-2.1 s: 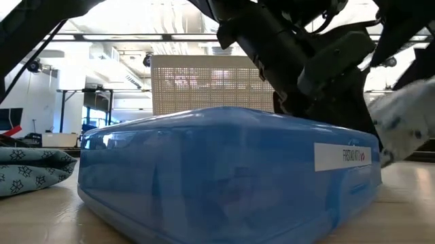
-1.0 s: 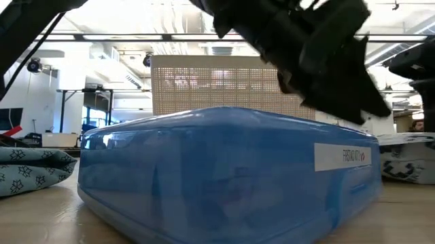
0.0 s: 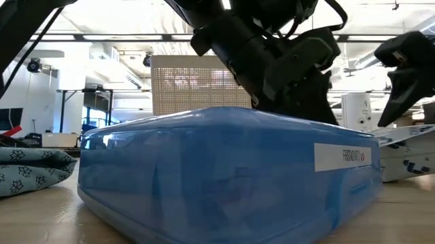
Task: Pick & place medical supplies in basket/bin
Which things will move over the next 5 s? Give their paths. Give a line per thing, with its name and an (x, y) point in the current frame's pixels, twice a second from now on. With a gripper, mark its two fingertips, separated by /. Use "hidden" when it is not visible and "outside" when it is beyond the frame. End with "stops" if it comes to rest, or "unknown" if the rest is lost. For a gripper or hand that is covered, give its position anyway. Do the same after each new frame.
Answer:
white pouch with dark blue print: (400, 154) (400, 154) (400, 154) (400, 155) (398, 148) (385, 127) (348, 81) (298, 23) hidden hidden hidden
robot's left gripper: (315, 180)/(330, 185) (312, 182)/(328, 188) (312, 184)/(327, 189) (312, 184)/(328, 188) (323, 175)/(342, 177) (316, 145)/(336, 144) (280, 88)/(296, 81) (200, 61)/(217, 48) (141, 42)/(148, 5) (114, 68)/(116, 24) (121, 80)/(122, 34)
robot's right gripper: (381, 128)/(407, 149) (362, 135)/(384, 159) (351, 115)/(374, 145) (344, 135)/(375, 169) (324, 127)/(353, 163) (326, 124)/(346, 152) (313, 69)/(320, 86) (282, 1)/(288, 13) (239, 54)/(246, 63) (235, 46)/(249, 55) outside/(288, 18)

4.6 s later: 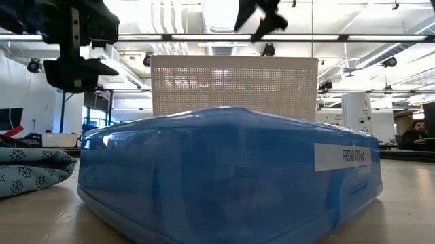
blue plastic first aid kit: (230, 176) (230, 176) (230, 176) (224, 177) (223, 177) (220, 176) (221, 177) (202, 175) (214, 165) (220, 163) (226, 163)
robot's left gripper: (116, 69)/(118, 24) (121, 83)/(120, 34) (119, 135)/(98, 95) (102, 135)/(55, 91) (108, 161)/(75, 128) (100, 170)/(71, 144) (135, 158)/(121, 129) (138, 157)/(127, 128) (122, 152)/(110, 117) (138, 145)/(135, 114) (153, 135)/(159, 96)
robot's right gripper: (236, 33)/(251, 43) outside/(308, 18) (367, 31)/(416, 80) (344, 139)/(434, 206) (237, 122)/(285, 167) (309, 79)/(354, 117) (342, 81)/(399, 150) (241, 137)/(286, 181) (210, 121)/(236, 145) (259, 97)/(284, 120) (251, 137)/(282, 165)

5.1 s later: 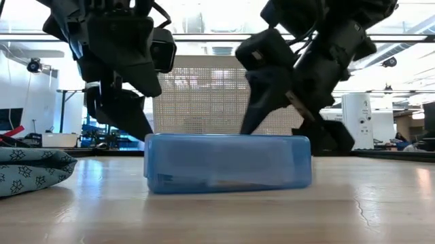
blue plastic first aid kit: (228, 163) (220, 163) (220, 116) (222, 98) (226, 6) (254, 51) hidden hidden hidden hidden hidden
robot's left gripper: (152, 137)/(158, 99) (133, 198)/(137, 174) (150, 190)/(157, 166) (156, 156)/(164, 126) outside outside (109, 14)/outside (103, 27)/outside (108, 13)/outside (106, 22)/outside (108, 31)/outside
robot's right gripper: (244, 142)/(276, 171) (222, 130)/(254, 166) (194, 82)/(223, 126) (213, 94)/(225, 111) outside (246, 67)/(255, 75) (238, 52)/(252, 65) (262, 29)/(277, 35) outside outside (349, 48)/(344, 75)

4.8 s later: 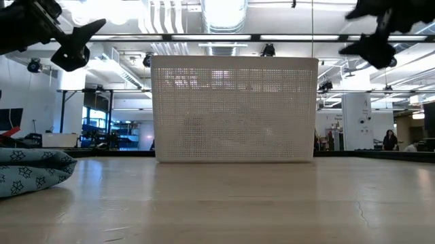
robot's left gripper: (107, 26)/outside (113, 37)/(99, 9) (115, 43)/(104, 18) (115, 43)/(104, 18) (115, 44)/(104, 18) (118, 49)/(108, 24) (124, 70)/(117, 48) (126, 91)/(122, 73) (125, 109)/(122, 93) (124, 119)/(121, 106) (122, 125)/(120, 113)
robot's right gripper: (344, 19)/(338, 50) (359, 81)/(354, 103) (343, 57)/(339, 83) (342, 30)/(334, 58) (348, 23)/(337, 54) (347, 26)/(336, 56) (336, 39)/(331, 64) (334, 42)/(330, 68) stops

